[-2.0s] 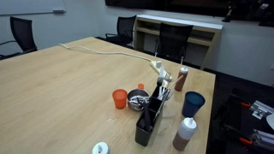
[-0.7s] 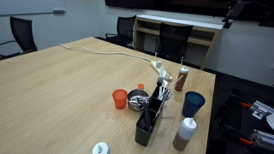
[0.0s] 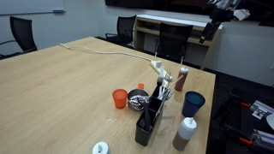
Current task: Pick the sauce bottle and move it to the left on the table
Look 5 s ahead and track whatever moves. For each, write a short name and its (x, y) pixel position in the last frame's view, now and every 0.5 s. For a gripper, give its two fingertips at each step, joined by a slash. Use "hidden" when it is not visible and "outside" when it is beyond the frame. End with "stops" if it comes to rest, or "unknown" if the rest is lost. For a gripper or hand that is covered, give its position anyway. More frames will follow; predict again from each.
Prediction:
black robot gripper: (201, 42)/(205, 39) (197, 43)/(201, 41) (195, 51)/(197, 47) (191, 63)/(192, 57) (188, 68)/(189, 63) (188, 69)/(188, 64) (185, 73)/(185, 66) (182, 74)/(184, 69) stops

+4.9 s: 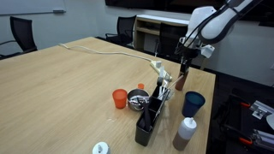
red sauce squeeze bottle: (182, 79) (181, 74) (183, 69) (184, 64) (185, 64) (182, 81) (178, 104) (176, 122) (174, 140) (174, 150) (175, 151)
black robot gripper: (182, 74)/(184, 71) (181, 71)/(183, 67) (184, 65)/(185, 61) (188, 60)/(187, 55) (191, 60)/(187, 54) (190, 78)/(183, 70) (188, 102)/(178, 91) (185, 124)/(174, 112) (183, 145)/(169, 133) (183, 152)/(169, 143) (189, 152)/(166, 137)

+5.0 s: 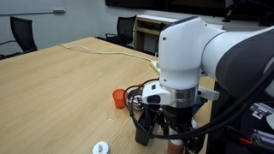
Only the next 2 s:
red sauce squeeze bottle: (175, 151) (176, 152) (177, 152) (182, 152) (185, 152)
black robot gripper: (189, 152)/(166, 137) (192, 152)/(164, 133) (193, 151)/(164, 130) (192, 131)/(167, 111) (192, 115)/(170, 97)

